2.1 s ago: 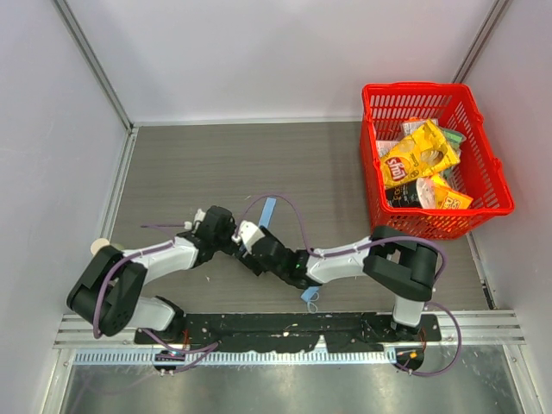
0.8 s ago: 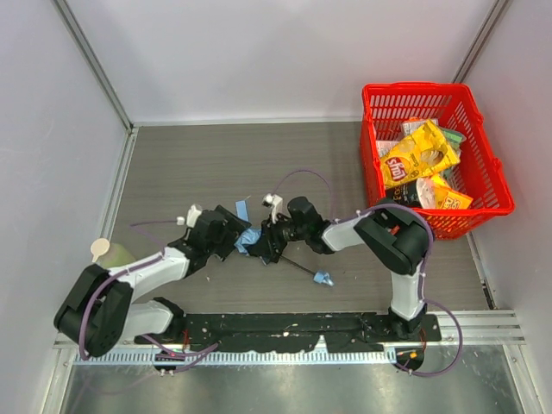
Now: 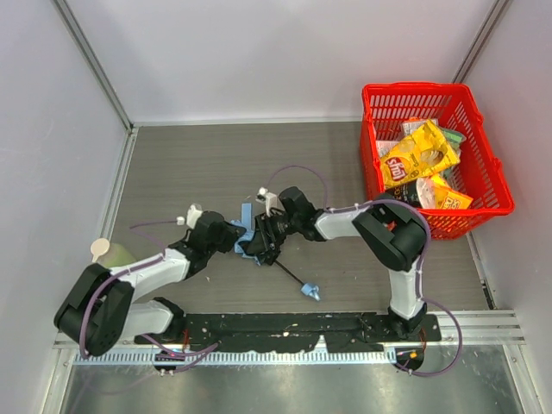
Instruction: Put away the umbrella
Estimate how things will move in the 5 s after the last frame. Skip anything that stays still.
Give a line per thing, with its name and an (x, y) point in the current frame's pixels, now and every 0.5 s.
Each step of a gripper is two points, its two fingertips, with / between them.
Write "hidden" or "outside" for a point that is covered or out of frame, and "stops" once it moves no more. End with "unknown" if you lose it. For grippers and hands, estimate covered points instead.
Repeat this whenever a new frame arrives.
robot's left gripper: (241, 233)/(243, 230) (240, 240)/(242, 236) (240, 240)/(242, 236) (239, 241)/(242, 236) (241, 241)/(243, 236) (232, 245)/(239, 234) (229, 249)/(243, 227) (235, 236)/(238, 232) (232, 241)/(236, 234) (230, 246)/(234, 238) (228, 244)/(232, 236)
robot's right gripper: (249, 251)/(257, 246) (248, 263)/(261, 245) (248, 260)/(264, 243) (247, 255)/(261, 237) (249, 266)/(262, 246) (248, 255)/(253, 248) (242, 257)/(246, 251) (240, 255)/(243, 251) (235, 261)/(250, 243) (241, 260)/(256, 242) (239, 256)/(248, 244)

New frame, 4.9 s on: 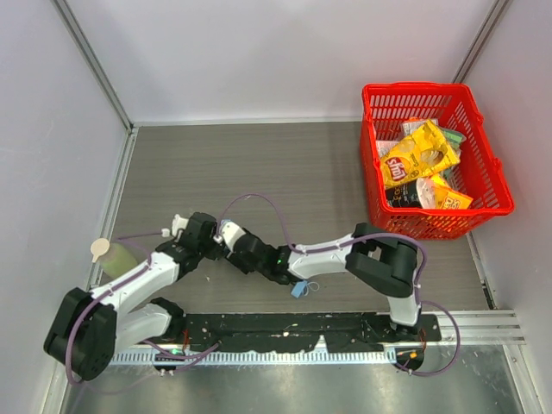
blue and black folding umbrella: (257, 257) (271, 243) (272, 239) (273, 239) (271, 240) (270, 241) (269, 243) (267, 250) (267, 247) stops
robot's left gripper: (228, 244)/(232, 236) (233, 242)/(245, 223) (233, 226)/(251, 210) (234, 235)/(248, 215) (243, 226)/(255, 208) (252, 220)/(255, 216) (250, 221)/(252, 217) (240, 231)/(243, 226) (237, 235)/(243, 219) (232, 237)/(240, 213) (225, 228)/(234, 203)
robot's right gripper: (239, 256)/(248, 244) (255, 243)/(263, 233) (259, 239)/(265, 229) (259, 241)/(265, 231) (258, 242)/(264, 233) (260, 242)/(265, 233) (255, 247)/(265, 233) (251, 248)/(258, 237) (251, 246)/(256, 236) (249, 247)/(253, 237) (258, 247)/(262, 236)

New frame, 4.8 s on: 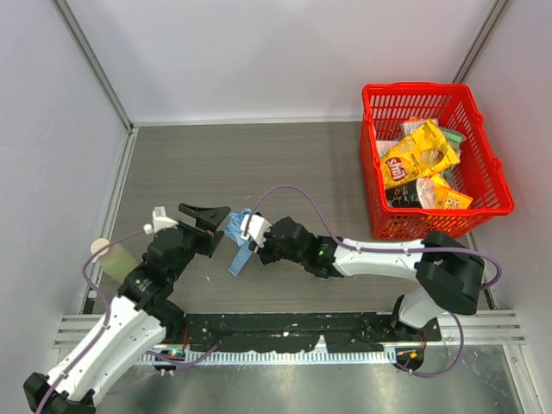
blue and black folding umbrella: (267, 245) (269, 246) (271, 242) (271, 239) (270, 238) (269, 235) (269, 232) (267, 223) (263, 200) (262, 186) (258, 186)
robot's left gripper: (223, 231)/(228, 208) (230, 232)/(240, 206) (227, 234)/(236, 208) (237, 236)/(246, 210) (243, 233)/(251, 206) (247, 233)/(256, 213) (253, 217)/(255, 212) (247, 207)/(249, 203) (241, 180)/(242, 176) (239, 169)/(238, 167) (234, 170)/(232, 168)
robot's right gripper: (256, 245)/(261, 235) (262, 248)/(266, 238) (262, 245)/(266, 234) (256, 238)/(261, 227) (256, 241)/(260, 230) (257, 240)/(261, 229) (260, 232)/(266, 221) (269, 248)/(287, 230) (285, 252)/(305, 240) (254, 260)/(270, 240) (235, 241)/(237, 238)

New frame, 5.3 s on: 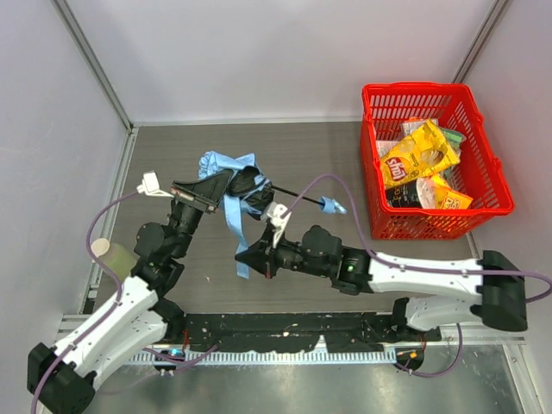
blue and black folding umbrella: (254, 187) (248, 191) (240, 192) (233, 203) (234, 210) (230, 209) (219, 218) (216, 223) (225, 215) (242, 204) (242, 188)
robot's left gripper: (228, 170)/(229, 169) (226, 173)/(228, 172) (221, 170)/(226, 169) (221, 184)/(228, 186) (226, 194)/(233, 198) (229, 182)/(236, 183) (216, 192)/(225, 191) (213, 196)/(222, 194) (212, 195)/(221, 194) (222, 188)/(228, 186) (224, 170)/(227, 169)
robot's right gripper: (236, 256)/(236, 256) (254, 258)/(254, 258) (258, 235)/(258, 235) (285, 217)/(285, 217) (286, 255)/(286, 255) (273, 242)/(287, 230) (242, 222)/(264, 206) (229, 217)/(242, 209) (243, 215)/(243, 215) (225, 230)/(225, 230) (227, 222)/(228, 222)

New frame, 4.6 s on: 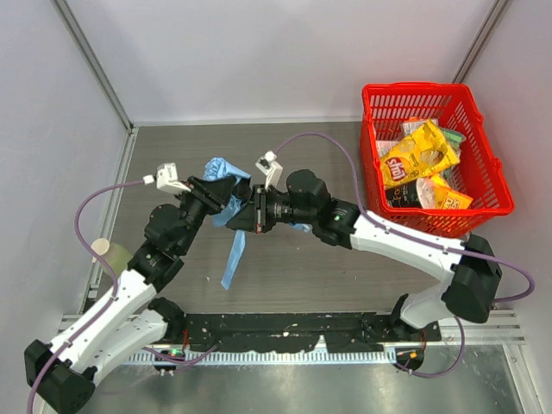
blue and black folding umbrella: (246, 201) (241, 185) (238, 178) (232, 178) (225, 178) (228, 179) (236, 180) (243, 182) (246, 182) stops
robot's left gripper: (226, 178)/(232, 176) (218, 168)/(221, 165) (211, 160)/(212, 157) (205, 152)/(209, 148) (204, 158)/(210, 153) (207, 158)/(212, 153) (219, 160)/(224, 156) (224, 160)/(228, 155) (219, 160)/(221, 154) (218, 168)/(220, 161) (224, 167)/(224, 160)
robot's right gripper: (227, 227)/(227, 227) (228, 233)/(229, 233) (236, 236)/(241, 231) (236, 244)/(256, 231) (243, 221)/(264, 211) (249, 231)/(252, 227) (262, 223)/(270, 204) (257, 234)/(257, 234) (239, 244)/(239, 244) (256, 212)/(257, 212) (236, 218)/(236, 218)

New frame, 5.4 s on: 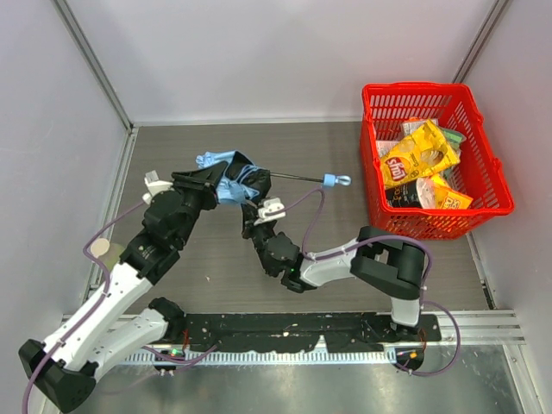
blue and black folding umbrella: (253, 179) (254, 182) (261, 182) (266, 188) (273, 194) (280, 200) (286, 203) (286, 189) (286, 177) stops
robot's left gripper: (226, 169)/(225, 162) (227, 169)/(226, 161) (240, 163)/(240, 156) (239, 166)/(238, 159) (258, 168)/(256, 162) (271, 177)/(270, 172) (267, 169)/(266, 164) (258, 155)/(258, 150) (262, 152)/(261, 148) stops
robot's right gripper: (244, 201)/(244, 201) (258, 230)/(268, 225) (305, 258)/(314, 257) (316, 243)/(324, 246) (287, 226)/(292, 233) (280, 224)/(287, 234) (267, 240)/(274, 254) (273, 225)/(272, 249) (276, 225)/(273, 246) (280, 222)/(276, 242) (300, 211)/(291, 234)

